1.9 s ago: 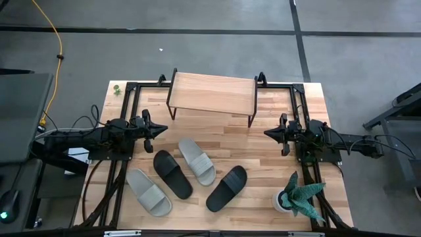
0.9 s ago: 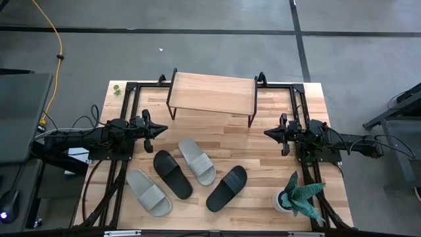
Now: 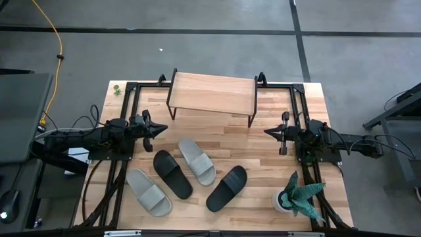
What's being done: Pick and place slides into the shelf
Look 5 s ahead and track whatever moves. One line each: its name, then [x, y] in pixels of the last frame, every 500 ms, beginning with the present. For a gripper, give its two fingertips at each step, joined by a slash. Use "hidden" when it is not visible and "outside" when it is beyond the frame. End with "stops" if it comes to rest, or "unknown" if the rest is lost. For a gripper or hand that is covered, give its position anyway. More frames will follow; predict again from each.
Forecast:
robot's left gripper: [168, 127]/[168, 127] [167, 124]/[167, 124] [167, 126]/[167, 126] [166, 129]/[166, 130] [166, 130]/[166, 130] [166, 129]/[166, 129] [166, 129]/[166, 129] [167, 132]/[167, 132] [167, 133]/[167, 133] [163, 141]/[163, 141] [155, 132]/[155, 132]
robot's right gripper: [264, 131]/[264, 131] [264, 131]/[264, 131] [264, 129]/[264, 129] [268, 125]/[268, 125] [269, 126]/[269, 126] [261, 127]/[261, 127] [241, 137]/[241, 137] [236, 156]/[236, 156] [238, 161]/[238, 161] [239, 159]/[239, 159] [231, 150]/[231, 150]

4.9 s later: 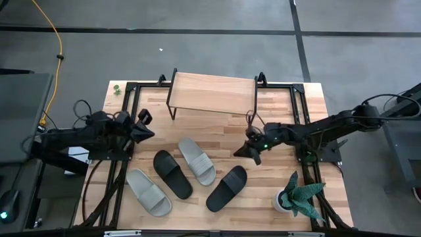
robot's left gripper: [155, 134]/[155, 134] [173, 121]/[173, 121] [195, 132]/[195, 133] [187, 164]/[187, 164] [185, 175]/[185, 175] [186, 174]/[186, 174] [185, 174]/[185, 174] [185, 174]/[185, 174] [185, 176]/[185, 176] [185, 180]/[185, 180] [185, 180]/[185, 180]
robot's right gripper: [233, 155]/[233, 155] [238, 122]/[238, 122] [238, 115]/[238, 115] [236, 136]/[236, 136] [238, 155]/[238, 155] [238, 169]/[238, 169] [234, 178]/[235, 174] [237, 179]/[239, 174] [236, 178]/[239, 172] [233, 182]/[236, 176] [234, 184]/[236, 178]

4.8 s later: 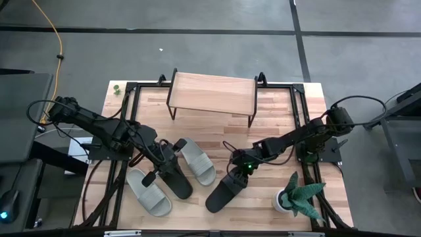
black slide sandal: [226, 189] [224, 192] [224, 193] [224, 193] [224, 194] [223, 194] [224, 183] [224, 172] [220, 166] [216, 159] [213, 156]
robot's left gripper: [185, 180]/[185, 180] [185, 180]/[185, 180] [185, 179]/[185, 179] [185, 179]/[185, 179] [186, 179]/[186, 179] [186, 177]/[186, 177] [188, 172]/[188, 172] [192, 160]/[192, 161] [199, 156]/[199, 157] stops
robot's right gripper: [234, 184]/[236, 178] [233, 186]/[234, 180] [233, 187]/[235, 182] [233, 187]/[234, 184] [233, 185]/[233, 185] [232, 183]/[232, 183] [229, 176]/[229, 176] [233, 169]/[233, 169] [227, 163]/[227, 163] [225, 157]/[225, 157] [223, 154]/[223, 154]

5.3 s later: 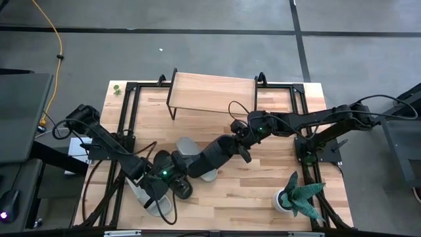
black slide sandal: [212, 156] [211, 156] [210, 156] [207, 157] [207, 157] [206, 153] [205, 150] [204, 147] [205, 139] [208, 125] [210, 116]
robot's left gripper: [200, 157]/[199, 160] [202, 159]/[201, 163] [208, 153]/[207, 157] [209, 150]/[208, 153] [209, 151]/[209, 152] [207, 149]/[207, 149] [206, 147]/[206, 147] [203, 140]/[203, 140] [204, 123]/[204, 123] [210, 107]/[210, 107] [209, 96]/[209, 96]
robot's right gripper: [222, 153]/[222, 153] [220, 152]/[220, 152] [218, 155]/[218, 155] [216, 157]/[216, 157] [215, 157]/[215, 157] [215, 153]/[214, 149] [216, 140]/[215, 133] [220, 131]/[220, 123] [225, 126]/[226, 117] [230, 126]/[232, 117] [228, 131]/[230, 122]

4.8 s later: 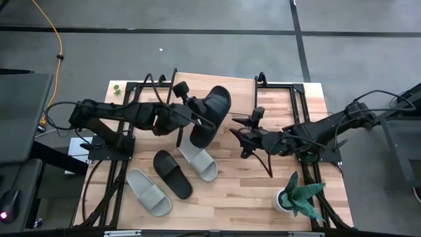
black slide sandal: [210, 117] [210, 114] [211, 115] [212, 117] [214, 118] [215, 118] [216, 118] [216, 118] [218, 116] [223, 117] [218, 130]
robot's left gripper: [209, 99]/[209, 99] [208, 93]/[208, 93] [209, 95]/[209, 95] [211, 97]/[211, 97] [214, 99]/[214, 99] [217, 102]/[217, 102] [217, 102]/[217, 102] [215, 100]/[216, 102] [211, 92]/[216, 101] [203, 86]/[209, 98] [193, 96]/[197, 108]
robot's right gripper: [230, 128]/[232, 119] [223, 134]/[224, 126] [217, 137]/[218, 130] [213, 139]/[214, 132] [212, 139]/[213, 132] [209, 139]/[209, 133] [205, 139]/[206, 135] [205, 138]/[206, 137] [206, 138]/[207, 137] [210, 134]/[211, 132] [209, 147]/[209, 146]

